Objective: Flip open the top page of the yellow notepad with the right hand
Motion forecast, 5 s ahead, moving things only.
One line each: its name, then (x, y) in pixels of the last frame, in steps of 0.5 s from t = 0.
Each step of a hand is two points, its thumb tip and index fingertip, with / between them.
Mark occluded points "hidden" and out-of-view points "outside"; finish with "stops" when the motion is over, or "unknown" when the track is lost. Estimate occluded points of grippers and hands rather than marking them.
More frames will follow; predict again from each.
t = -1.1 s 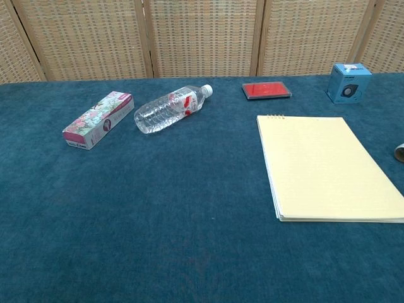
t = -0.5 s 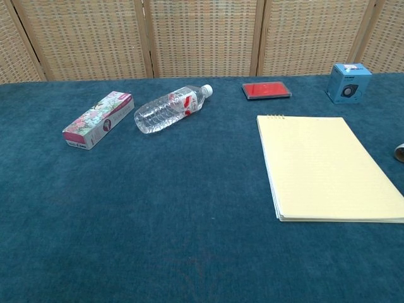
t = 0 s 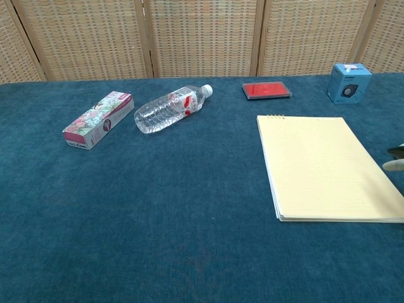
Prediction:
yellow spiral notepad: (322, 164) (322, 164) (321, 163) (311, 155) (304, 149) (299, 146) (296, 151) (314, 175) (343, 217) (349, 222) (345, 195)
five-fingered robot hand: (403, 211)/(383, 167) (403, 220)/(366, 175) (400, 220)/(357, 176) (384, 206)/(345, 165) (364, 179)/(323, 133) (342, 172)/(328, 157) (336, 169)/(335, 160) (363, 186)/(362, 179) outside (389, 166)/(381, 145) (380, 97)/(387, 87)

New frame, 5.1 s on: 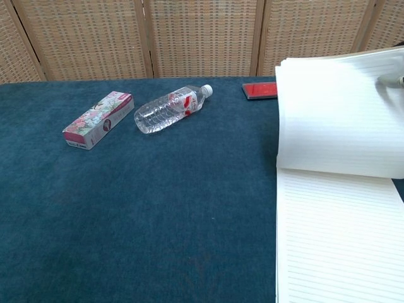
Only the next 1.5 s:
yellow spiral notepad: (344, 188) (338, 182) (333, 181) (333, 181)
five-fingered robot hand: (378, 80)/(388, 73) (386, 98)/(403, 79) outside outside

